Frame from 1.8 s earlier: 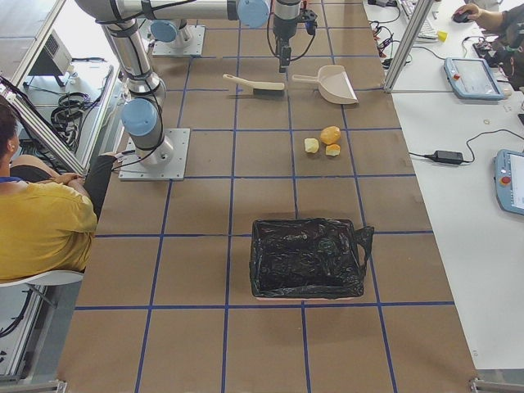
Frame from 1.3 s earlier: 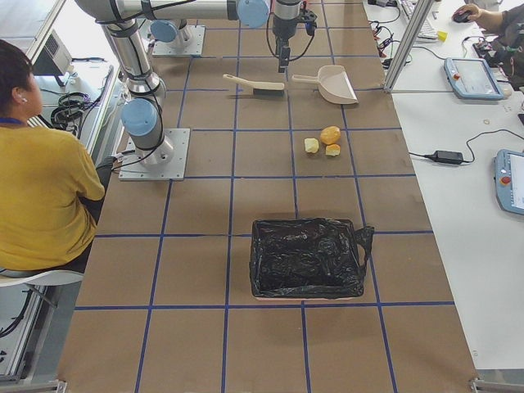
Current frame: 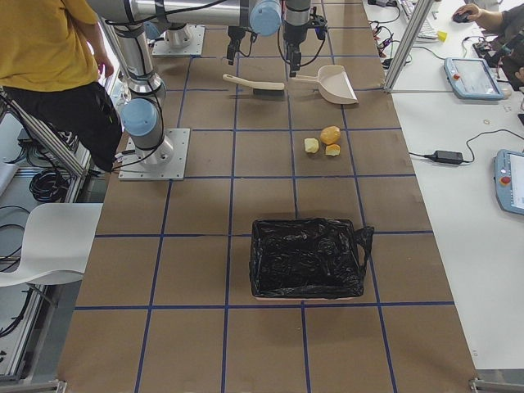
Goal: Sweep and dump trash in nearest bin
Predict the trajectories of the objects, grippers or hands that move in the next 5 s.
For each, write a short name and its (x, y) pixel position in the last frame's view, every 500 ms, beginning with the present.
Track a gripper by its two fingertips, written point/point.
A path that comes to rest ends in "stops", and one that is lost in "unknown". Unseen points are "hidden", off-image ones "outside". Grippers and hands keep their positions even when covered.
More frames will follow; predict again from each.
beige hand brush with black bristles: (256, 85) (256, 85) (256, 86) (256, 88) (257, 81) (258, 72) (260, 64) (261, 52) (263, 40) hidden hidden
robot's left gripper: (237, 51)/(232, 63) (234, 71)/(229, 84) (234, 73)/(228, 86) (232, 78)/(228, 84) (231, 77)/(229, 81) (229, 66)/(227, 70) (234, 52)/(233, 55) (240, 32)/(240, 36) stops
robot's right gripper: (289, 61)/(292, 77) (294, 64)/(297, 80) (293, 62)/(297, 78) (293, 62)/(297, 77) (293, 62)/(297, 78) (293, 62)/(297, 77) (293, 62)/(297, 78) (293, 61)/(298, 76) (293, 59)/(299, 73) (298, 67)/(305, 80) (302, 71)/(308, 84)

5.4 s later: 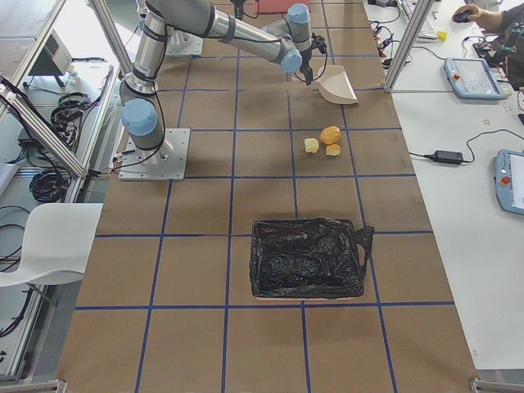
beige dustpan: (331, 84) (331, 84) (331, 84) (331, 84) (332, 84) (338, 84) (343, 84) (349, 93) (349, 108) (340, 133) (330, 157)
robot's right gripper: (302, 73)/(308, 85) (301, 74)/(306, 85) (298, 74)/(303, 85) (296, 76)/(301, 86) (296, 79)/(299, 85) (299, 79)/(301, 84) (307, 83)/(310, 88) (316, 92)/(320, 97) (320, 118)/(327, 123) (318, 166)/(327, 170) (324, 196)/(334, 198)

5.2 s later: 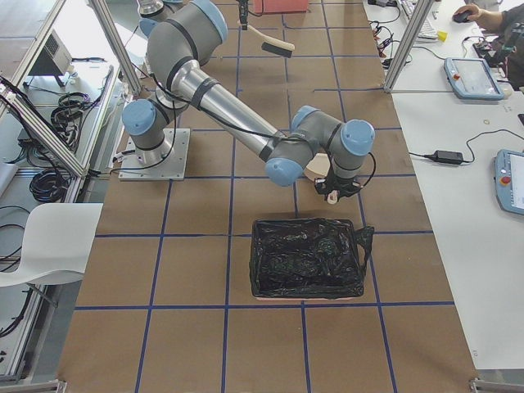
beige hand brush with black bristles: (270, 41) (270, 42) (273, 45) (279, 49) (285, 56) (291, 69) (297, 81) (302, 91) (306, 98) (311, 105) (312, 109)
robot's left gripper: (246, 28)/(246, 32) (246, 28)/(246, 32) (246, 29)/(246, 33) (254, 36)/(254, 39) (260, 42)/(260, 46) (265, 52)/(265, 56) (271, 66)/(270, 70) (279, 83)/(278, 87) (283, 91)/(282, 95) (283, 98)/(282, 103) (285, 101)/(285, 105)

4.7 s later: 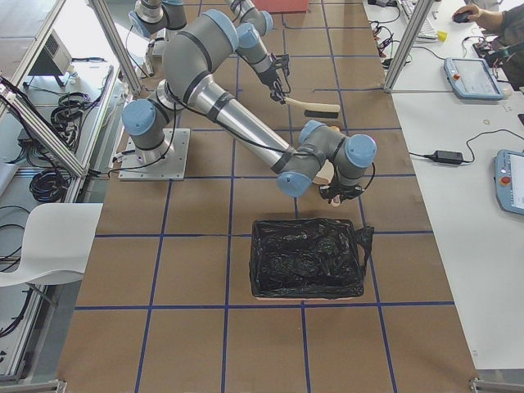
beige hand brush with black bristles: (312, 107) (311, 110) (311, 113) (310, 115) (310, 114) (310, 115) (310, 117) (312, 120) (312, 122) (313, 124) (313, 128)
robot's left gripper: (284, 99)/(284, 104) (283, 101)/(284, 106) (281, 101)/(283, 106) (282, 112)/(283, 117) (282, 112)/(284, 116) (282, 115)/(284, 119) (283, 117)/(286, 122) (284, 118)/(286, 123) (284, 120)/(285, 125) stops

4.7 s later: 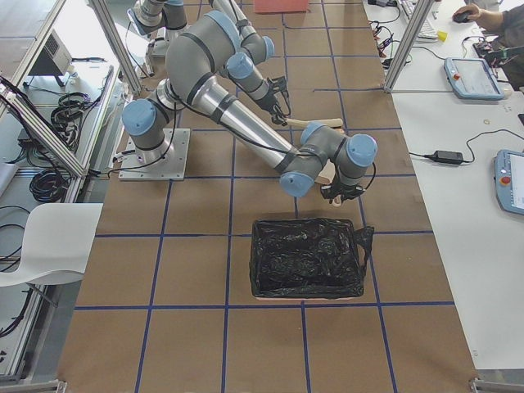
beige hand brush with black bristles: (314, 125) (312, 129) (311, 132) (310, 135) (309, 139) (309, 144) (308, 141) (310, 135) (318, 117) (328, 110) (340, 113)
robot's left gripper: (286, 120)/(286, 125) (284, 123)/(285, 127) (283, 125)/(284, 130) (282, 127)/(281, 132) (282, 127)/(281, 132) (282, 128)/(280, 133) (283, 127)/(280, 132) (283, 120)/(280, 124) (283, 108)/(281, 113) (303, 88)/(304, 92) (318, 97)/(319, 101)

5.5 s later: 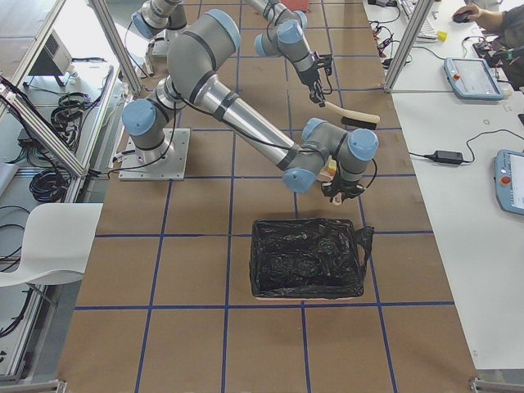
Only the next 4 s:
beige hand brush with black bristles: (352, 115) (347, 121) (340, 126) (331, 130) (322, 132) (315, 103) (306, 76) (271, 71) (267, 71)
robot's left gripper: (324, 102)/(324, 107) (321, 106)/(320, 110) (317, 108)/(315, 113) (304, 116)/(302, 121) (301, 114)/(298, 118) (308, 91)/(306, 95) (281, 57)/(280, 61) (248, 56)/(248, 59) (241, 59)/(241, 63)

